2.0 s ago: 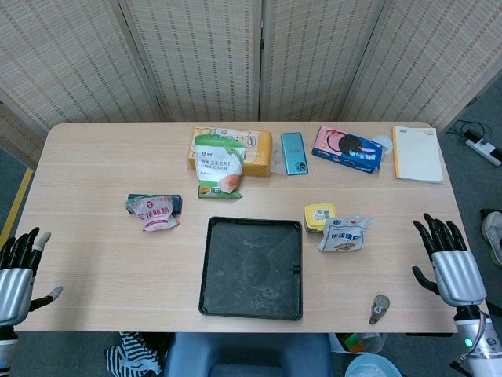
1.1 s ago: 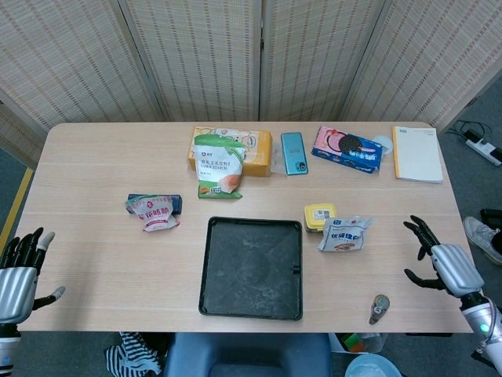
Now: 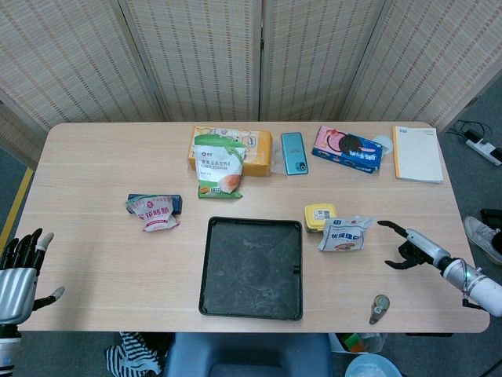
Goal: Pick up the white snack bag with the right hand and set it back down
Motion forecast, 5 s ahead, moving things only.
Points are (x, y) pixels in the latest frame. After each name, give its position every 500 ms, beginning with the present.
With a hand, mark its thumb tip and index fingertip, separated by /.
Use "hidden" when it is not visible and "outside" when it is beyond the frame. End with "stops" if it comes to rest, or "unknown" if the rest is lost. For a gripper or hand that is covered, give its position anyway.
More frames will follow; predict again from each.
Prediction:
white snack bag: (344, 234) (344, 234) (347, 251) (344, 280) (344, 280) (344, 280) (344, 280) (336, 277) (328, 271) (322, 262) (322, 262)
right robot hand: (385, 262)/(378, 222) (367, 258)/(368, 224) (370, 275)/(356, 236) (376, 292)/(357, 253) (384, 292)/(361, 254) (380, 284)/(356, 249) (371, 290)/(347, 255) (355, 290)/(330, 256) (342, 289)/(317, 253) (330, 284)/(308, 249) (347, 289)/(325, 253)

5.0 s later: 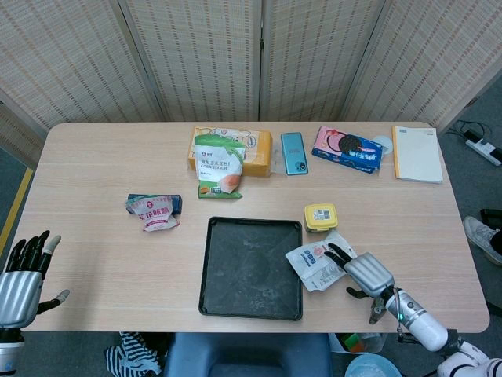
white snack bag: (322, 262) (322, 262) (322, 262) (321, 260) (321, 258) (323, 256) (332, 252) (333, 252) (327, 249) (304, 243) (301, 247)
right robot hand: (347, 289)/(325, 253) (347, 279)/(327, 242) (344, 274)/(326, 237) (340, 272)/(324, 234) (340, 270)/(323, 232) (340, 265)/(327, 234) (345, 263)/(336, 236) (348, 263)/(339, 236) (344, 262)/(331, 235) (318, 258)/(306, 232) (313, 260)/(300, 241)

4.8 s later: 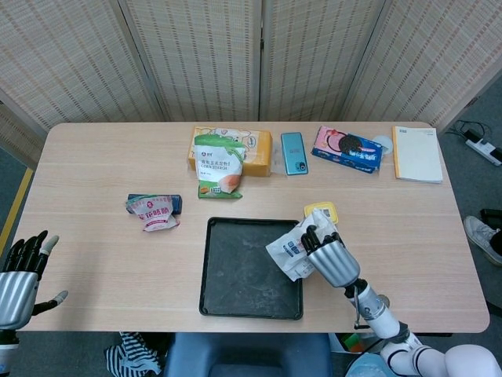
white snack bag: (302, 244) (299, 251) (301, 251) (308, 248) (326, 247) (355, 257) (370, 257) stops
right robot hand: (315, 258)/(303, 237) (310, 264)/(297, 248) (312, 263)/(299, 248) (321, 260)/(312, 237) (339, 262)/(335, 240) (369, 269)/(366, 250) (382, 273)/(383, 254) (384, 270)/(384, 255) (386, 271)/(384, 252) (393, 270)/(388, 245) (407, 267)/(404, 232)

